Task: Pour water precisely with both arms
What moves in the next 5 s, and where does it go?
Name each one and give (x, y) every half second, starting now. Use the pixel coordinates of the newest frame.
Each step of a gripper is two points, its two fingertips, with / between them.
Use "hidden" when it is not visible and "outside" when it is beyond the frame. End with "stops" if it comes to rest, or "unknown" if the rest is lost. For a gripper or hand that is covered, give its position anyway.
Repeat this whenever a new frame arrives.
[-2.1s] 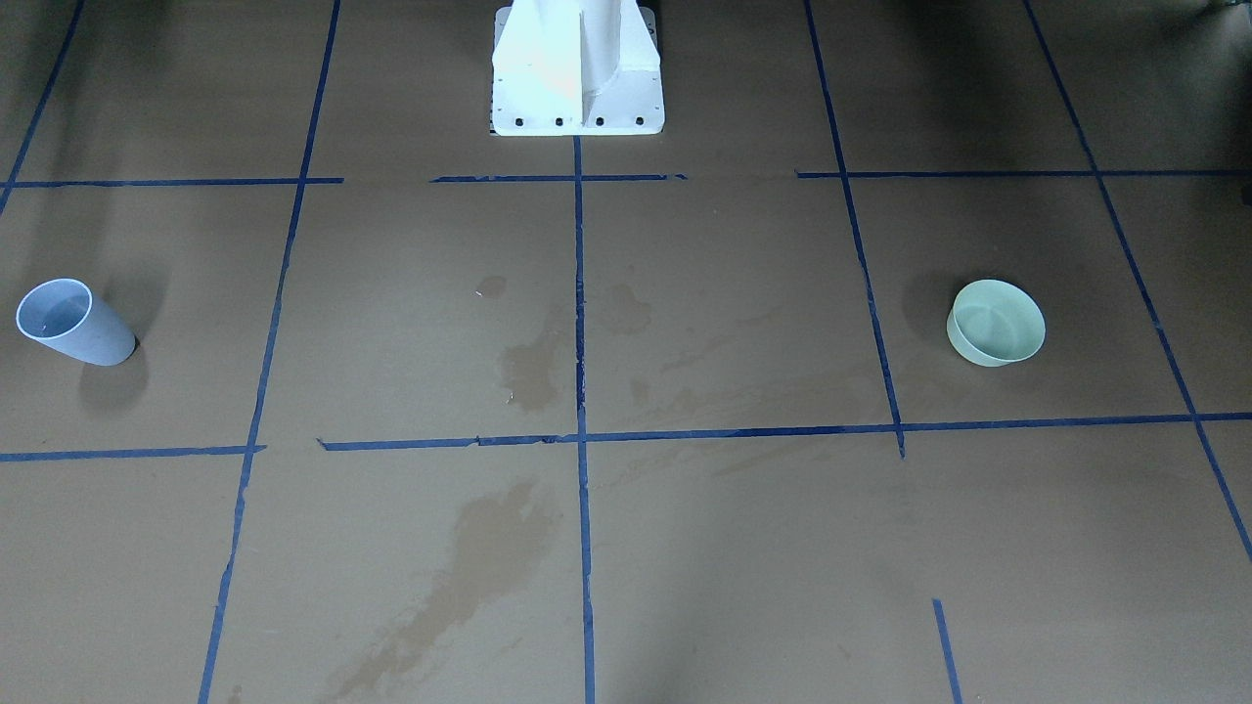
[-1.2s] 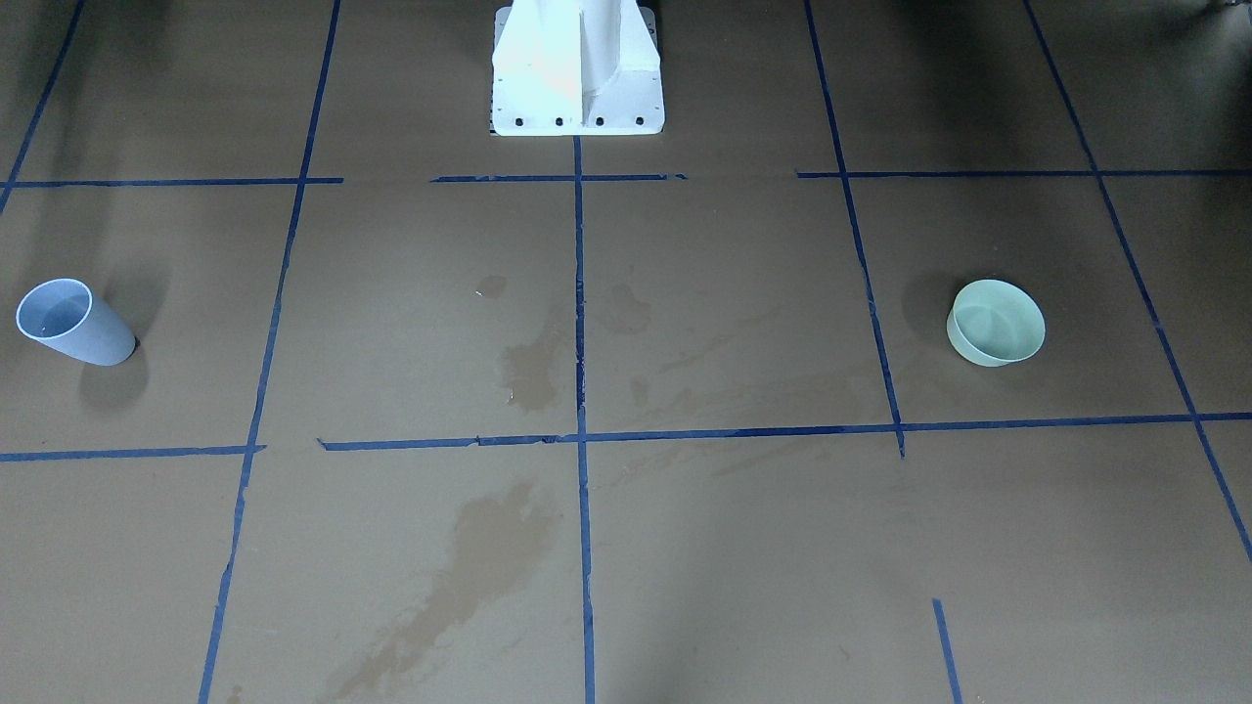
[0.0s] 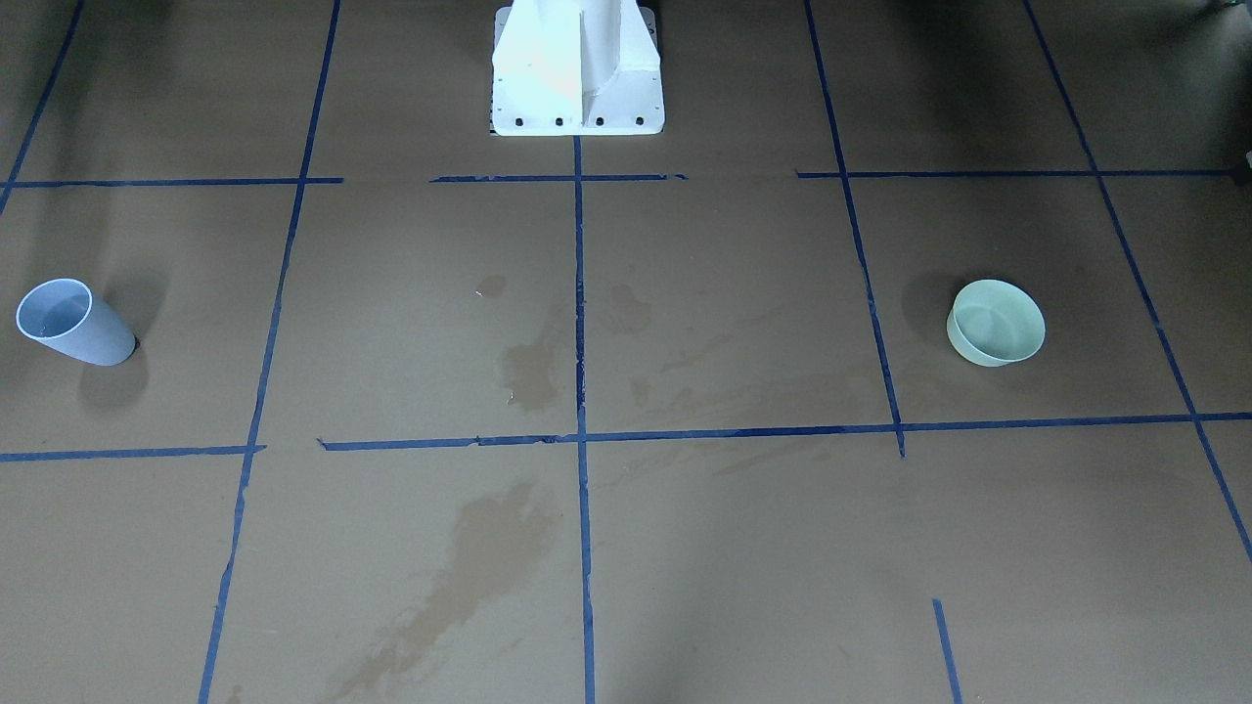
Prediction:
pale green bowl: (996, 323) (996, 323) (996, 323) (996, 323) (996, 323) (994, 323) (990, 324) (984, 325) (882, 320) (779, 315) (676, 310)
robot's left gripper: outside/(1238, 181) outside/(1236, 182) (1250, 213)/(1185, 213) (1148, 257)/(1088, 258) (1083, 296)/(1028, 301) (1047, 311)/(994, 315) (1038, 314)/(998, 318) (1017, 318)/(1012, 318) (975, 323)/(974, 323) (855, 322)/(854, 322) (722, 309)/(720, 309)

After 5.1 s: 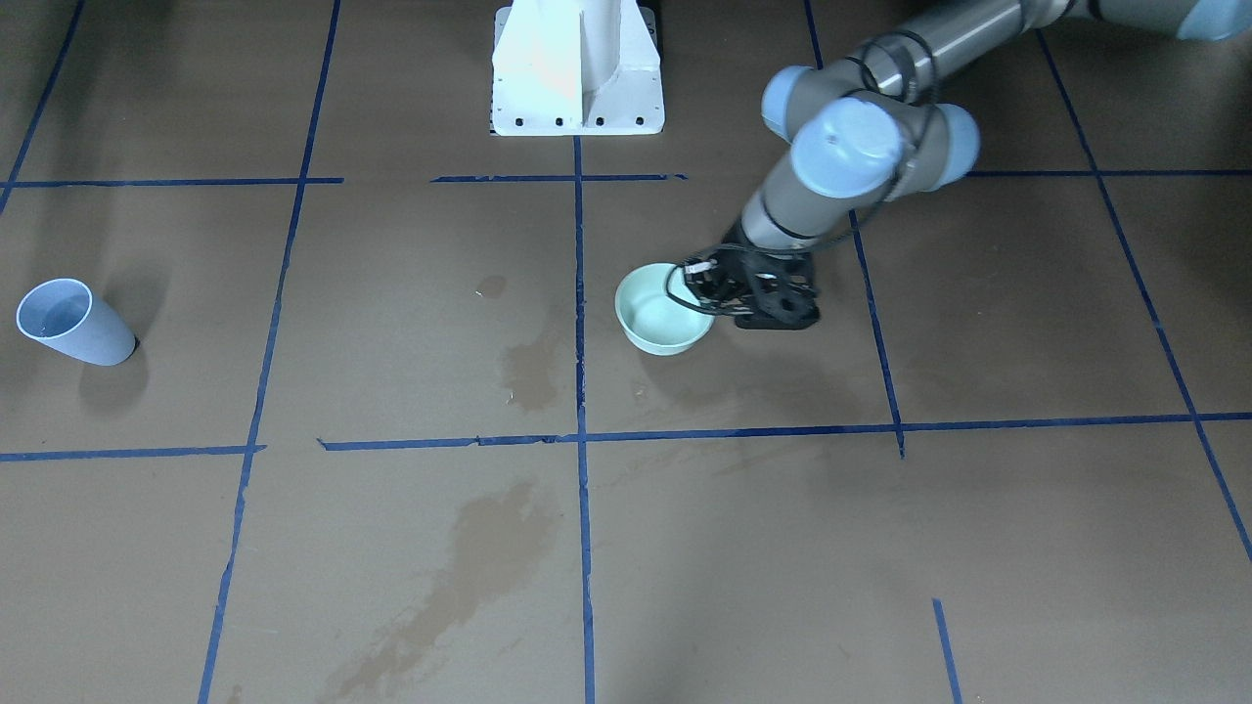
pale green bowl: (663, 309) (628, 315) (593, 322) (576, 325) stops
robot's left gripper: (709, 307)/(707, 307) (642, 310)/(641, 310) (626, 320)/(625, 320) (622, 317)/(619, 317) (636, 314)/(601, 312) (677, 292)/(622, 284) (723, 282)/(664, 273) (748, 287)/(687, 279) (775, 295)/(708, 289) stops
robot's right gripper: outside outside outside outside outside outside outside (43, 204)/outside (89, 222)/(15, 241) (103, 228)/(30, 243) (100, 240)/(22, 252)

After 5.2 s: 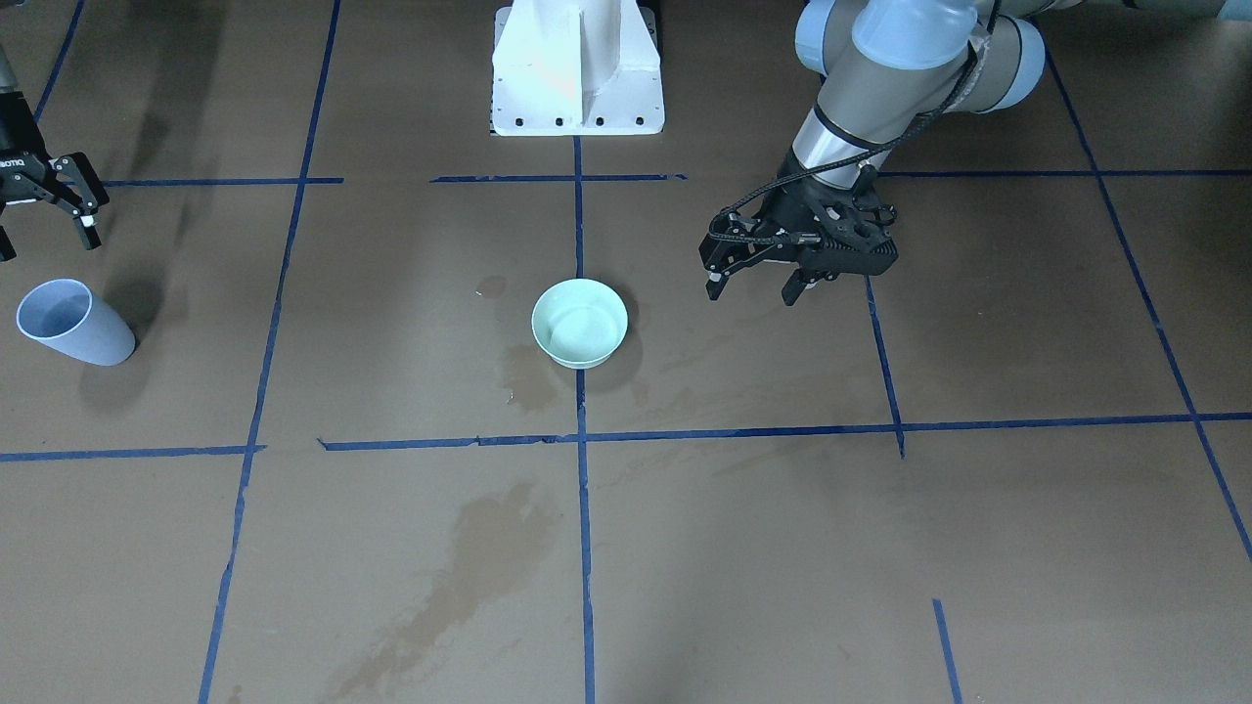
robot's right gripper: (94, 247)/(16, 257) (91, 260)/(10, 267) (109, 269)/(30, 278) (119, 274)/(41, 283) (121, 282)/(44, 291) (128, 290)/(52, 298) (135, 297)/(59, 305) (124, 302)/(48, 310) (121, 310)/(45, 317) stops

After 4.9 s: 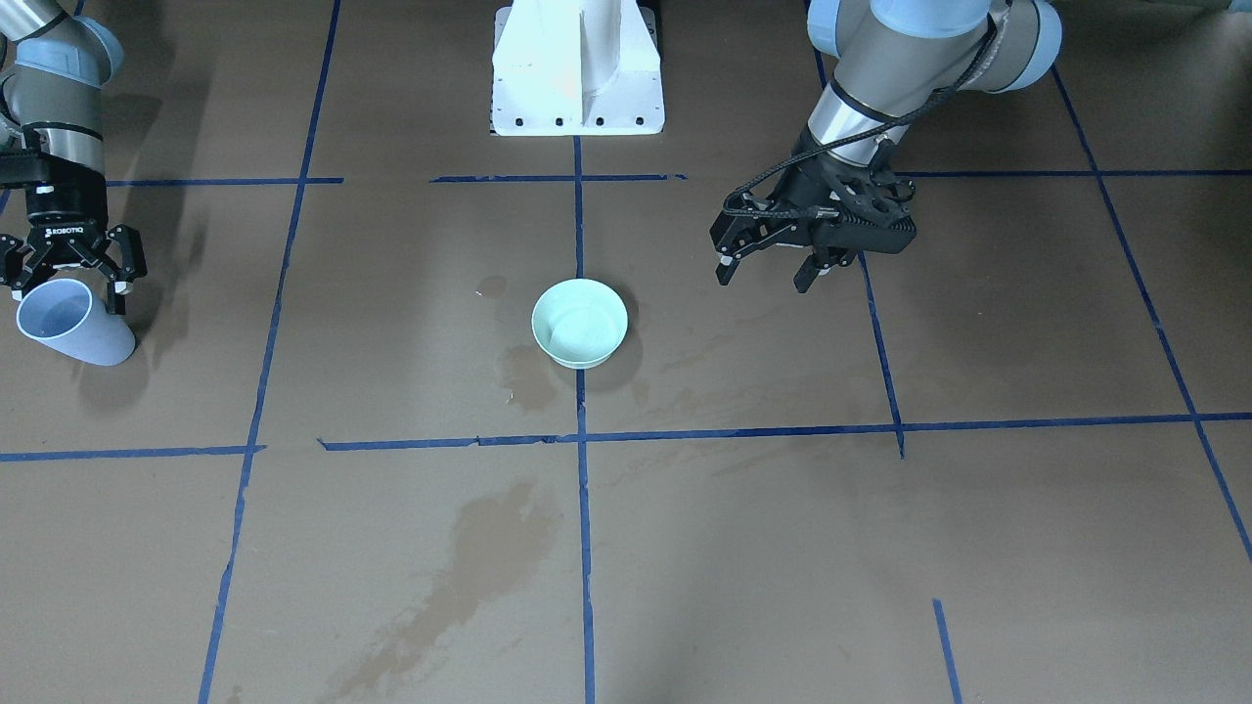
light blue cup: (76, 323) (76, 323) (80, 323) (93, 325) (107, 326) (198, 316) (307, 303) (400, 296) (466, 298) (495, 299) (502, 298)
robot's right gripper: (117, 315)/(41, 321) (121, 327)/(45, 333) (120, 330)/(44, 336) (127, 340)/(61, 346) (146, 340)/(76, 349) (231, 334)/(160, 351) (331, 321)/(264, 341) (460, 309)/(394, 322) (507, 317)/(445, 323) (534, 320)/(477, 323) (533, 319)/(483, 319)

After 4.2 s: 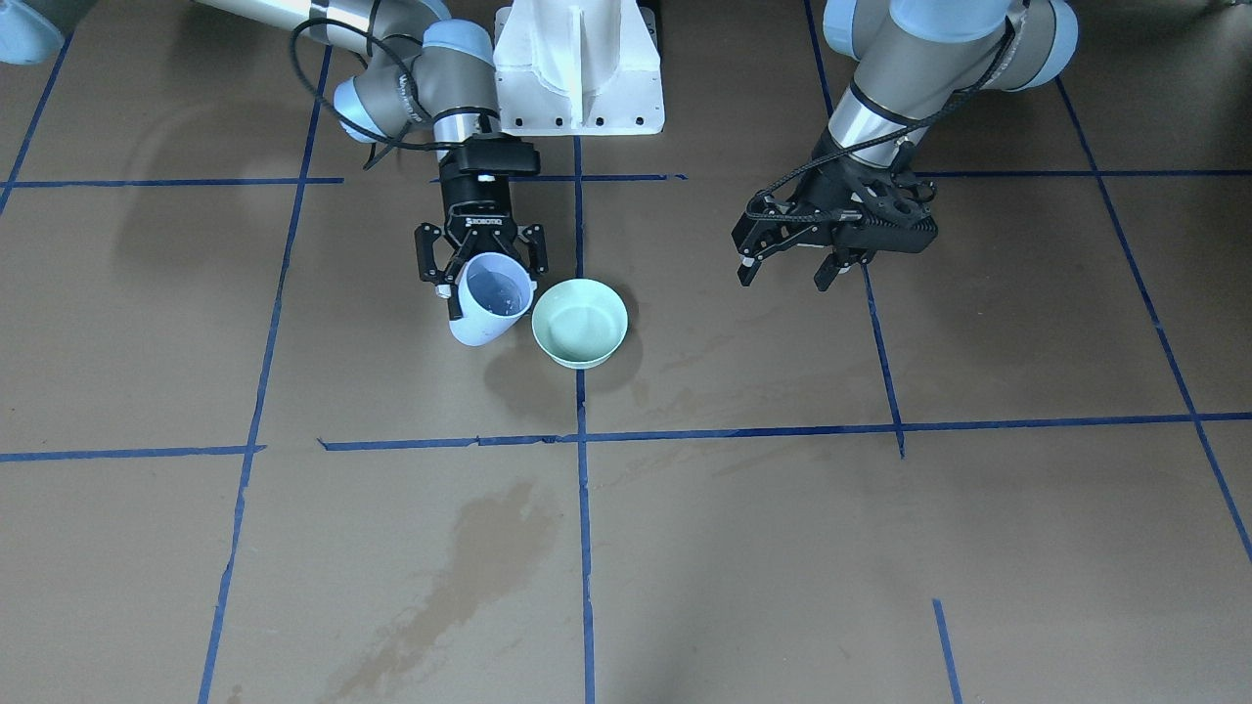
light blue cup: (491, 299) (498, 298) (504, 297) (505, 294) (502, 295) (498, 295) (496, 294) (498, 291) (506, 284) (479, 277) (349, 277)
robot's right gripper: (519, 318)/(459, 323) (534, 322)/(480, 323) (533, 316)/(485, 315) (531, 313)/(488, 311) (525, 315)/(487, 312) (522, 315)/(486, 311) (517, 316)/(486, 311) (518, 314)/(488, 309) (534, 307)/(490, 303) (538, 295)/(477, 303) (457, 291)/(393, 304)

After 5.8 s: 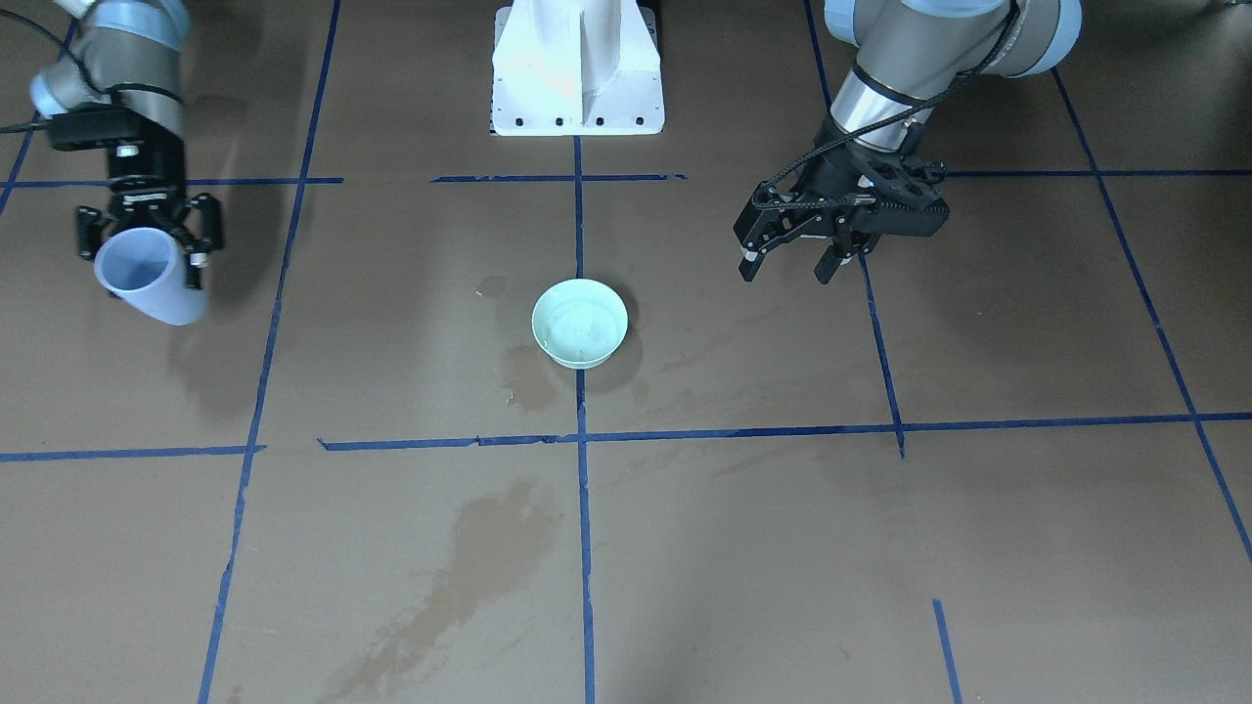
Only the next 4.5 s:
light blue cup: (151, 276) (121, 286) (91, 297) (61, 307) stops
robot's left gripper: (815, 280)/(746, 277) (814, 277)/(745, 273) (815, 275)/(746, 272) (816, 274)/(746, 270) (815, 273)/(746, 269) (817, 269)/(747, 266) (820, 260)/(750, 257) (821, 249)/(750, 246) stops
robot's right gripper: (196, 292)/(128, 299) (96, 303)/(28, 304) (98, 317)/(31, 317) (94, 324)/(28, 324) (98, 327)/(34, 328) (104, 328)/(40, 329) (104, 328)/(41, 329) (105, 326)/(37, 328) (110, 321)/(36, 324) (122, 313)/(48, 320)

